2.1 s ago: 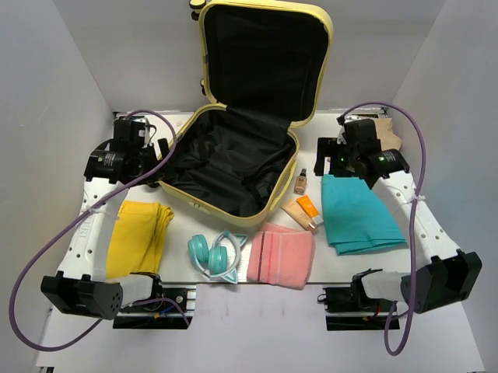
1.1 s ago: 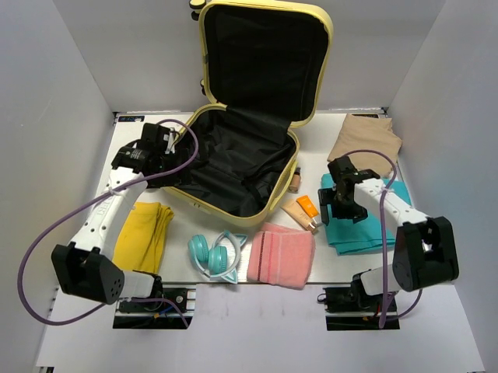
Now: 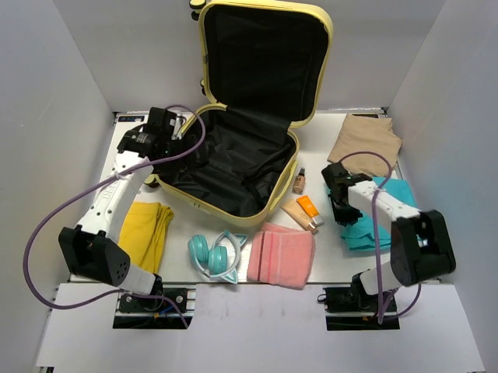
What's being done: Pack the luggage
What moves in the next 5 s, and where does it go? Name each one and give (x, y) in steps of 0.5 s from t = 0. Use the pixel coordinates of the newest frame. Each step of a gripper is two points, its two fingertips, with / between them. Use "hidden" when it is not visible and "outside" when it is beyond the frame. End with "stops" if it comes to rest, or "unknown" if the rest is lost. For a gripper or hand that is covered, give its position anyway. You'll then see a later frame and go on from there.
folded teal garment: (371, 211) (351, 197) (319, 185) (315, 188) (313, 188) (314, 186) (312, 183) (286, 161) (260, 181) (258, 179) (257, 178)
robot's left gripper: (168, 172)/(195, 170) (209, 161)/(235, 161) (266, 156)/(290, 155) (276, 161)/(300, 156) (290, 174)/(290, 174) (290, 171)/(296, 171) (295, 167)/(295, 167) (268, 148)/(268, 148) (229, 179)/(229, 179) stops
robot's right gripper: (348, 224)/(349, 224) (328, 197)/(330, 197) (305, 190)/(306, 190) (298, 199)/(299, 198) (295, 199)/(298, 197) (297, 197)/(308, 190) (295, 200)/(310, 190) (299, 184)/(322, 173) (303, 190)/(326, 180) (289, 170)/(312, 165) (292, 162)/(305, 163)

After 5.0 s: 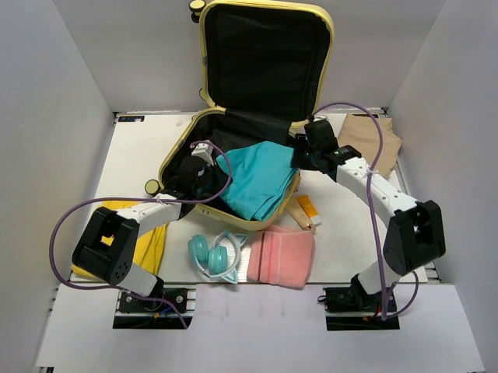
folded teal garment: (258, 178) (251, 175) (244, 177) stops
robot's left gripper: (230, 178)/(230, 178) (227, 172)/(227, 172) (208, 179)/(228, 176) (162, 154)/(187, 145) (142, 224)/(169, 219) (137, 233)/(164, 232) (138, 234)/(153, 233) (140, 235)/(146, 234) (139, 203)/(141, 203) (137, 230)/(163, 225) (136, 235)/(150, 232)
robot's right gripper: (292, 162)/(305, 163) (281, 150)/(281, 150) (273, 153)/(294, 152) (277, 145)/(300, 141) (285, 170)/(308, 166) (282, 173)/(303, 169) stops

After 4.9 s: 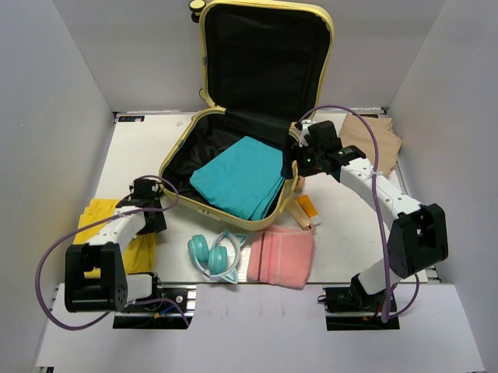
folded yellow garment: (116, 239) (114, 238) (138, 210) (177, 192) (229, 176) (247, 174) (252, 169) stops
robot's left gripper: (135, 236)/(157, 231) (137, 232)/(139, 232) (148, 205)/(150, 204) (196, 178)/(199, 178) (246, 168)/(248, 169) (263, 168)/(265, 169) (272, 164)/(294, 172) (263, 154)/(286, 161) (244, 148)/(266, 152) (230, 158)/(249, 160) (238, 153)/(258, 158)
robot's right gripper: (282, 174)/(303, 169) (282, 173)/(303, 169) (286, 172)/(308, 168) (296, 167)/(320, 166) (307, 168)/(331, 169) (311, 167)/(335, 169) (312, 168)/(336, 170) (326, 155)/(348, 159) (327, 158)/(348, 162) stops

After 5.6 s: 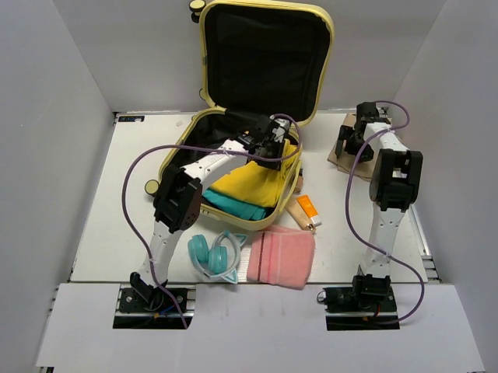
folded tan garment: (366, 146) (360, 166) (353, 197) (352, 201) (352, 201) (352, 202) (352, 202) (352, 202) (352, 200) (351, 197) (342, 172)
robot's left gripper: (275, 168)/(281, 169) (254, 157)/(276, 164) (272, 150)/(293, 162) (315, 181)/(334, 191) (322, 179)/(343, 189) (326, 183)/(338, 189) (328, 185)/(334, 187) (325, 184)/(332, 188) (327, 179)/(339, 184) (332, 181)/(334, 182) (336, 155)/(338, 156)
robot's right gripper: (339, 157)/(359, 161) (334, 180)/(351, 188) (331, 209)/(350, 219) (363, 188)/(384, 204) (375, 197)/(396, 215) (374, 203)/(395, 220) (378, 193)/(393, 212) (376, 191)/(391, 206) (369, 183)/(382, 191) (370, 183)/(371, 183) (372, 162)/(373, 162)

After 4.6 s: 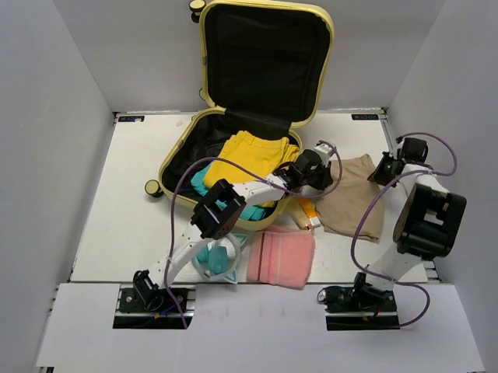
folded tan garment: (351, 197) (340, 169) (319, 161) (264, 172) (241, 173) (245, 169) (246, 168) (246, 169) (246, 168) (247, 168) (250, 166)
robot's left gripper: (331, 181)/(333, 181) (336, 152)/(337, 153) (314, 137)/(316, 139) (263, 137)/(265, 139) (220, 138)/(222, 139) (227, 144)/(229, 145) (218, 121)/(238, 124) (236, 133)/(251, 133) (247, 137)/(250, 137) (248, 133)/(252, 134) (233, 124)/(253, 128)
robot's right gripper: (370, 179)/(371, 179) (370, 160)/(371, 160) (349, 133)/(350, 133) (278, 155)/(279, 155) (258, 159)/(259, 159) (272, 154)/(273, 154) (275, 154)/(294, 152) (279, 146)/(296, 148) (278, 151)/(278, 151) (282, 144)/(282, 144) (282, 146)/(297, 146)

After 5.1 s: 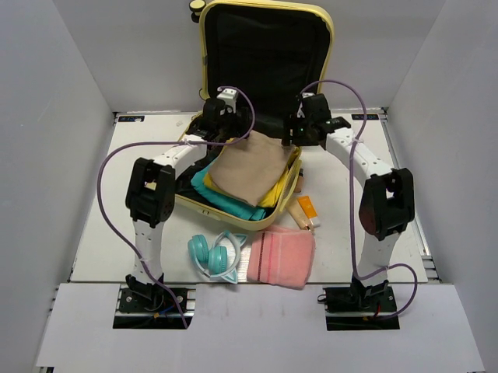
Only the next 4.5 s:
pink striped towel: (282, 256) (282, 256) (282, 256) (282, 256) (282, 256) (282, 256) (282, 255) (288, 231) (278, 173) (242, 138)
robot's left gripper: (230, 125)/(251, 128) (220, 132)/(239, 135) (253, 198)/(260, 200) (242, 174)/(265, 182) (227, 207)/(252, 216) (235, 250)/(257, 256) (244, 240)/(267, 247) (222, 226)/(247, 234) (182, 199)/(209, 196) (166, 187)/(190, 177)
robot's right gripper: (282, 143)/(300, 142) (267, 148)/(282, 146) (267, 156)/(282, 156) (270, 146)/(290, 145) (314, 221)/(339, 226) (299, 250)/(321, 256) (299, 254)/(304, 256) (303, 220)/(304, 220) (289, 165)/(289, 165) (250, 127)/(250, 127)

